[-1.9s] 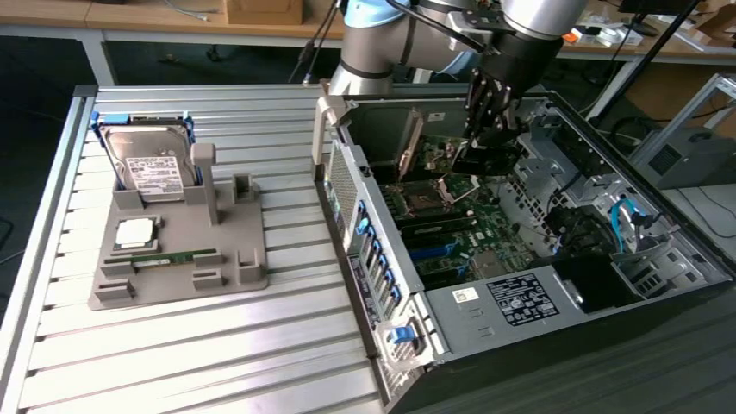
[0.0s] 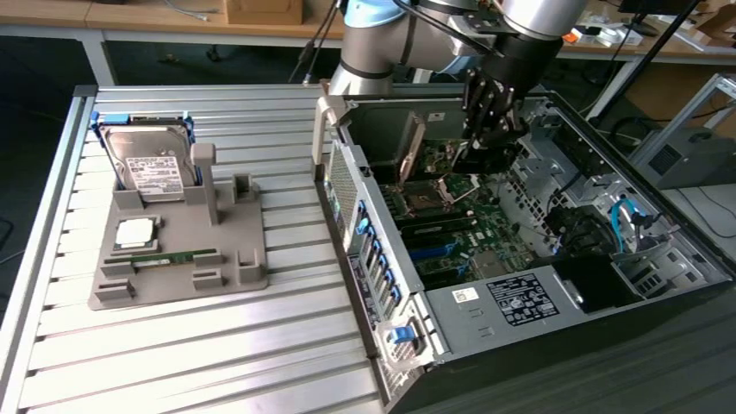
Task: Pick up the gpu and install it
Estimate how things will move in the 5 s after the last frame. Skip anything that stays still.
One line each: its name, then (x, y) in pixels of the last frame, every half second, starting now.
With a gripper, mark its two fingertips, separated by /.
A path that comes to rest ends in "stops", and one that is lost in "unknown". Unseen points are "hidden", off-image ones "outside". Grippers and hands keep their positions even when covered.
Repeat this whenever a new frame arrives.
graphics card: (461, 156) (461, 157) (462, 157) (462, 158) (462, 159) (464, 161) (465, 163) (467, 165) (469, 169) stops
robot gripper: (478, 147)/(478, 140) (479, 148)/(478, 141) (479, 148)/(478, 141) (479, 149)/(478, 142) (480, 149)/(477, 142) (481, 151)/(479, 145) (482, 154)/(480, 147) (484, 157)/(481, 150) (486, 161)/(483, 154) stops

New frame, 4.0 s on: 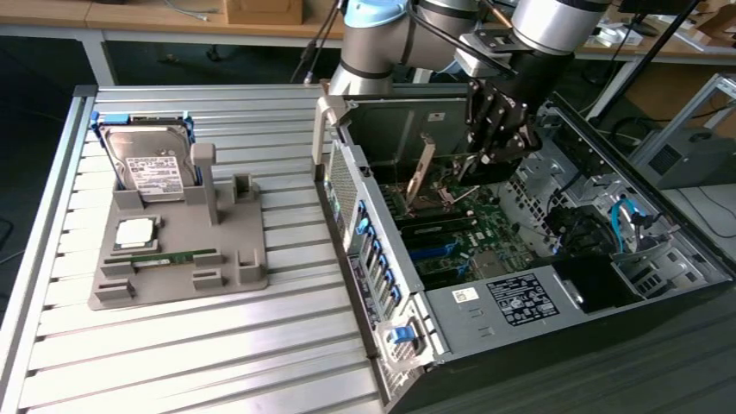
graphics card: (469, 169) (470, 170) (471, 173) (472, 174) (473, 176) (474, 177) (474, 179) (475, 181) stops
robot gripper: (486, 161)/(483, 154) (487, 162)/(484, 156) (488, 164)/(485, 158) (489, 167)/(486, 160) (490, 169)/(487, 162) (491, 170)/(488, 163) (491, 172)/(488, 165) (492, 173)/(489, 166) stops

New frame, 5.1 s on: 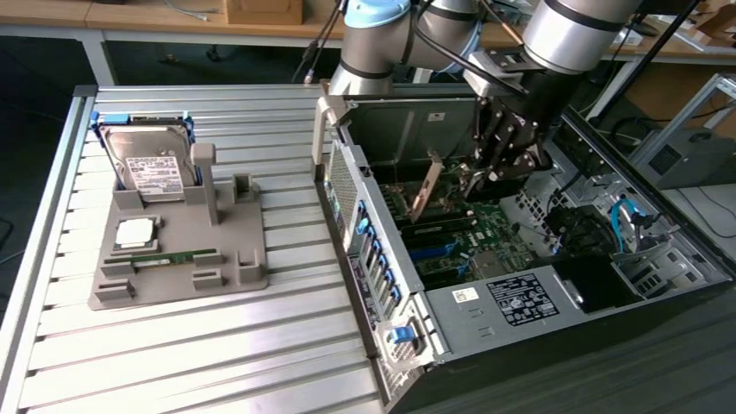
graphics card: (476, 185) (476, 187) (476, 189) (477, 190) (477, 192) (477, 195) (477, 197) (476, 199) (474, 200) stops
robot gripper: (493, 178)/(490, 171) (493, 180)/(490, 173) (493, 181)/(490, 174) (494, 182)/(491, 175) (495, 184)/(491, 177) (495, 187)/(492, 180) (495, 189)/(492, 182) (494, 191)/(491, 184) (492, 192)/(489, 185) stops

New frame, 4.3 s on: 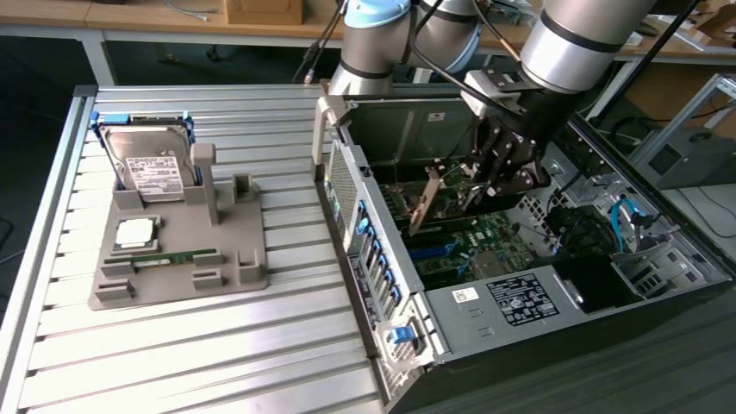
graphics card: (473, 201) (471, 202) (469, 202) (467, 203) (465, 204) (462, 205) (460, 206) (458, 207) (455, 210) (453, 212) (451, 215)
robot gripper: (491, 193)/(488, 186) (489, 194)/(486, 187) (487, 195)/(484, 188) (485, 196)/(482, 189) (483, 197)/(480, 190) (480, 198)/(477, 191) (478, 200)/(474, 193) (475, 201)/(471, 194) (472, 204)/(469, 198) (470, 208)/(467, 201) (468, 210)/(465, 204)

